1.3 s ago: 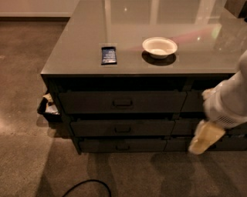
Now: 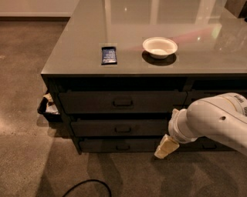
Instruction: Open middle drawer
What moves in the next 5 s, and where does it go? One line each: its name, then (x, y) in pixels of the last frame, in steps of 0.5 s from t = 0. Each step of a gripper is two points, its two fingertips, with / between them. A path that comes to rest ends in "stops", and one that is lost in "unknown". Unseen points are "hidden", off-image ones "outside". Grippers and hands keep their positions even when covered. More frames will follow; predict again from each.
robot gripper: (159, 156)/(174, 111) (151, 157)/(167, 115) (144, 158)/(159, 119) (137, 157)/(153, 121) (135, 155)/(152, 121) (135, 153)/(152, 119) (135, 150)/(150, 118) (135, 148)/(147, 116) (135, 147)/(147, 115) stops

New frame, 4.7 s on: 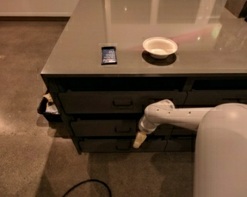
dark gray drawer with metal handle: (123, 126) (123, 126) (123, 126) (123, 126) (123, 126) (123, 128) (123, 129) (123, 130) (123, 131) (123, 133) (123, 134)
robot gripper: (136, 147)/(147, 116) (135, 145)/(148, 116) (135, 145)/(149, 116) (135, 144)/(148, 116) (136, 143)/(149, 117) (137, 143)/(149, 120) (138, 144)/(150, 123) (139, 144)/(150, 125) (141, 144)/(151, 127) (143, 144)/(152, 130) (146, 144)/(153, 132)

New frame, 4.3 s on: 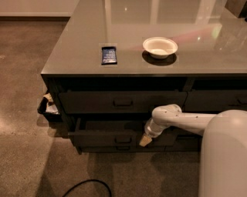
dark gray drawer with metal handle: (123, 132) (123, 134) (123, 136) (123, 138) stops
robot gripper: (142, 145)/(152, 129) (145, 144)/(153, 131) (147, 146)/(155, 134) (148, 152)/(156, 135) (149, 160)/(156, 130) (152, 161)/(159, 129) (152, 155)/(159, 128) (151, 140)/(155, 129) (150, 134)/(153, 129) (149, 133)/(151, 130) (149, 137)/(151, 134)

